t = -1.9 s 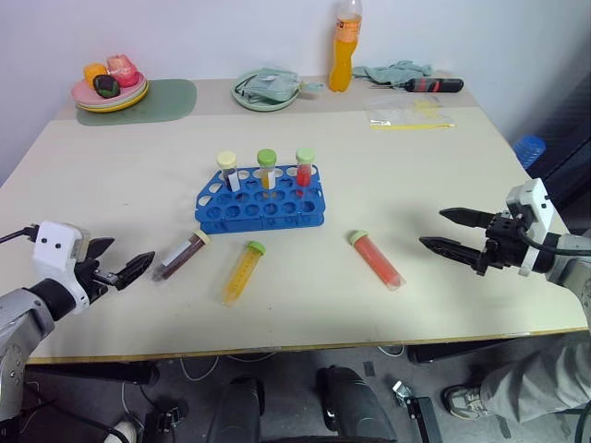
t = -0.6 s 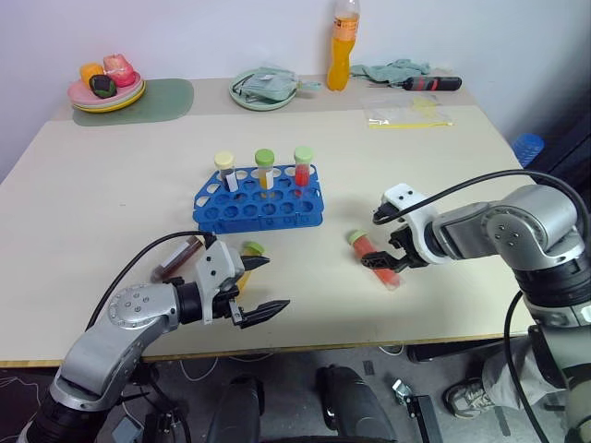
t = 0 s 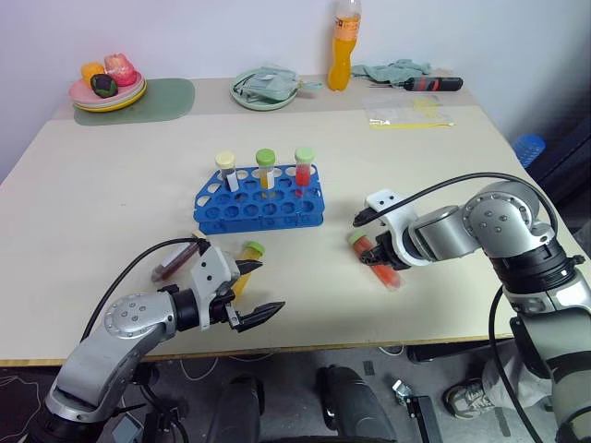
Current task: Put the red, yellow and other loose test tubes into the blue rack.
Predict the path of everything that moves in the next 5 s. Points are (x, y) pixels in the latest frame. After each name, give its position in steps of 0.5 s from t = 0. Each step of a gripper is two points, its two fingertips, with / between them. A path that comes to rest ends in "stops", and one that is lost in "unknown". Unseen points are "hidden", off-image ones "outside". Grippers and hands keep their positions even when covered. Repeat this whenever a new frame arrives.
red test tube with green cap: (377, 260) (333, 213) (289, 165) (301, 178) (304, 181) (307, 189) (309, 196) (309, 196) (312, 196) stops
yellow test tube with green cap: (243, 273) (243, 273) (243, 273) (243, 273) (243, 273) (243, 273) (243, 273) (243, 273) (247, 273) (228, 215) (260, 172)
left gripper: (263, 264)/(285, 302) (240, 244)/(266, 276) (217, 224)/(248, 250) (213, 224)/(245, 250) (213, 223)/(245, 250) (214, 222)/(246, 249) (219, 231)/(252, 256) (236, 258)/(272, 269) (240, 265)/(258, 270) (218, 215)/(236, 222) (256, 164)/(274, 171)
right gripper: (360, 258)/(380, 246) (317, 209)/(339, 198) (274, 160)/(298, 151) (288, 171)/(310, 163) (291, 173)/(311, 165) (293, 179)/(320, 165) (308, 195)/(338, 168) (317, 261)/(326, 216) (307, 265)/(317, 219) (310, 275)/(320, 231) (302, 264)/(319, 224)

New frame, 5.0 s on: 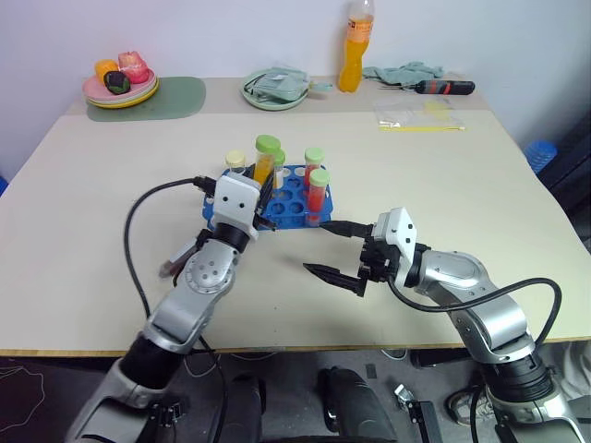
yellow test tube with green cap: (260, 172) (275, 178) (283, 184) (280, 189) (275, 198) stops
brown test tube with cream cap: (187, 253) (187, 253) (187, 253) (187, 253) (187, 253) (187, 253) (194, 236) (202, 214) (210, 193) (227, 175) (239, 188)
left gripper: (256, 164)/(274, 171) (270, 170)/(288, 176) (278, 175)/(296, 181) (273, 181)/(292, 185) (250, 175)/(288, 190) (171, 187)/(213, 207) (167, 190)/(201, 208) (185, 190)/(210, 203) (203, 189)/(219, 198) (219, 170)/(239, 176) (218, 187)/(240, 194)
right gripper: (302, 264)/(319, 224) (303, 262)/(320, 224) (304, 260)/(321, 223) (303, 259)/(321, 221) (302, 258)/(320, 219) (302, 256)/(319, 217) (300, 257)/(316, 218) (298, 259)/(313, 220) (295, 261)/(310, 221) (292, 259)/(306, 220) (306, 255)/(321, 217)

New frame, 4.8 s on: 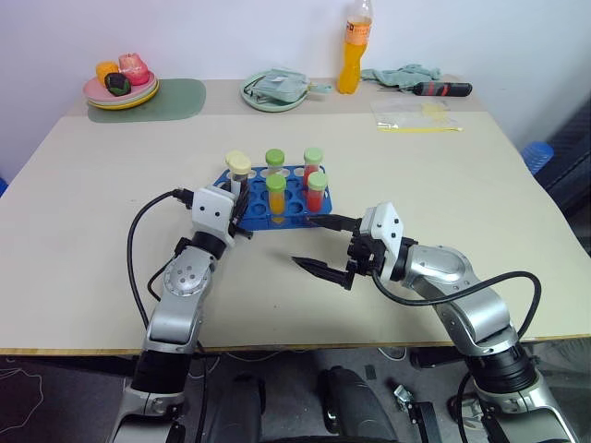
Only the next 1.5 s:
brown test tube with cream cap: (239, 186) (239, 191) (239, 196) (239, 199)
left gripper: (230, 180)/(249, 185) (201, 199)/(226, 208) (172, 218)/(202, 231) (149, 233)/(183, 250)
right gripper: (292, 258)/(306, 219) (327, 250)/(344, 215) (363, 243)/(382, 211) (392, 237)/(413, 209)

